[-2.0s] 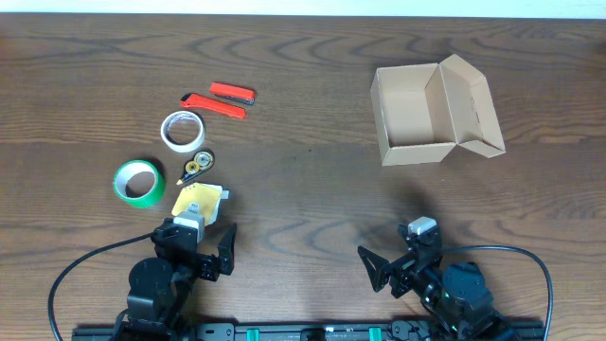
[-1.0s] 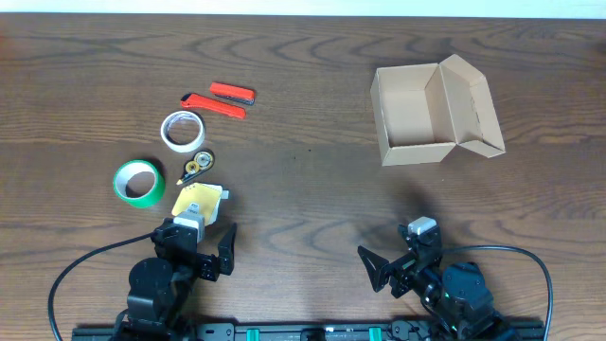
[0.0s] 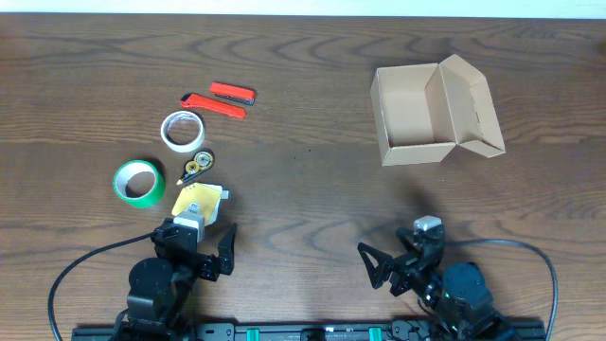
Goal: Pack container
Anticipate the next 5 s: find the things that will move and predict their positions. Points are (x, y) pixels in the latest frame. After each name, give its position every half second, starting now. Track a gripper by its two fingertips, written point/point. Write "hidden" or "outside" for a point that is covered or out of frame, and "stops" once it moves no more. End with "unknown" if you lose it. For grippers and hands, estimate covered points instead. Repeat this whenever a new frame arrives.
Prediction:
open cardboard box: (435, 112) (435, 112) (425, 112) (378, 112) (330, 113) (326, 124) (327, 133) (327, 136) stops
right gripper: (359, 243)/(399, 230) (367, 195)/(404, 190) (369, 157)/(402, 157) (348, 158)/(369, 156) (328, 159)/(335, 155) (337, 174)/(341, 168) (354, 179)/(357, 172) (367, 197)/(382, 189) (378, 220)/(409, 210) (390, 242)/(434, 230) (403, 259)/(452, 243)

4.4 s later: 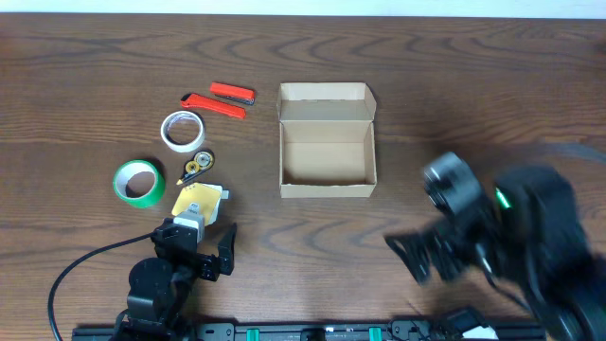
green tape roll: (138, 184) (138, 184) (138, 184) (138, 184) (138, 184) (138, 184) (138, 184) (136, 187) hidden (320, 145) (314, 153)
left gripper: (168, 220)/(235, 224) (169, 218)/(237, 226) (171, 217)/(239, 227) (163, 193)/(230, 201) (165, 146)/(231, 153) (132, 158)/(180, 157) (130, 171)/(165, 174) (140, 173)/(156, 176) (186, 115)/(198, 118) (289, 128)/(298, 134) (308, 143)/(317, 149)
right gripper: (387, 239)/(431, 227) (401, 255)/(448, 240) (414, 272)/(466, 254) (422, 282)/(476, 261) stops

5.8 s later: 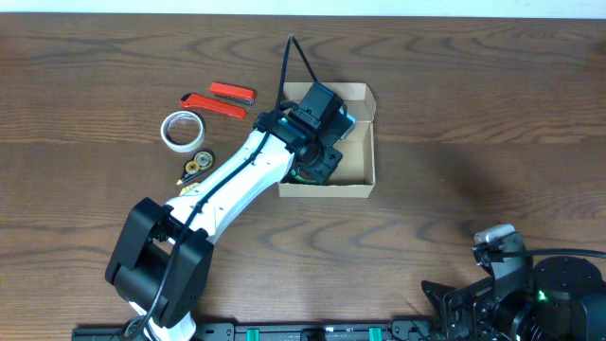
white tape roll: (183, 132) (183, 132) (183, 132) (183, 132) (184, 133) (183, 126) (181, 108) hidden hidden hidden (315, 162)
left gripper: (307, 152)/(315, 158) (248, 123)/(273, 135) (180, 93)/(210, 99) (174, 117)/(202, 123) (187, 128)/(206, 132) (193, 122)/(202, 123) (207, 109)/(215, 111) (283, 135)/(290, 140) (315, 146)/(321, 152) (314, 149)/(322, 155) (312, 150)/(322, 158)

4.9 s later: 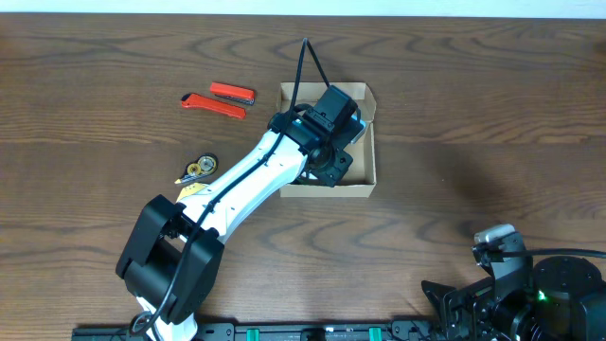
left gripper: (313, 151)/(322, 157) (310, 150)/(323, 160) (263, 129)/(283, 140) (207, 109)/(236, 118) (197, 137)/(231, 146) (186, 166)/(227, 174) (177, 190)/(222, 198) (175, 189)/(219, 197) (173, 188)/(216, 196) (171, 187)/(214, 195) (168, 187)/(215, 194)

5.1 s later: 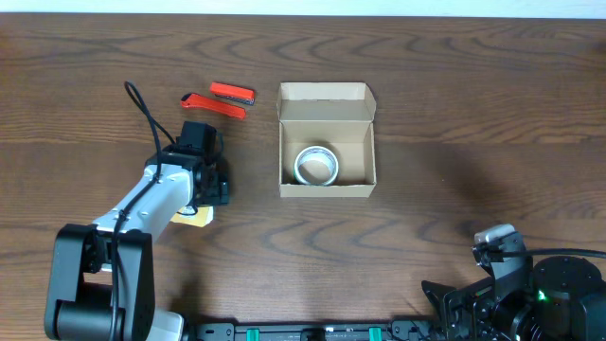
yellow sticky note pack: (193, 206) (190, 206) (194, 205) (198, 205) (202, 205) (204, 209) (256, 152) (315, 164) stops
left gripper: (168, 187)/(215, 194) (165, 188)/(213, 195) (171, 191)/(212, 195) (177, 195)/(211, 196) (184, 199)/(210, 196) (189, 204)/(210, 200) (243, 145)/(263, 149) (308, 150)/(328, 156) (309, 148)/(333, 156) (302, 142)/(341, 157) (283, 120)/(327, 134)

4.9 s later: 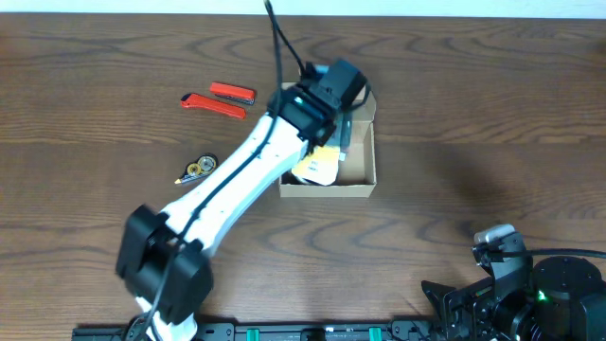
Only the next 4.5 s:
left gripper: (299, 125)/(344, 143) (217, 101)/(260, 98) (204, 88)/(243, 76) (215, 88)/(250, 68) (228, 96)/(259, 67) (235, 103)/(267, 73) (237, 108)/(266, 77) (233, 112)/(262, 79) (233, 110)/(254, 82) (235, 107)/(247, 91)

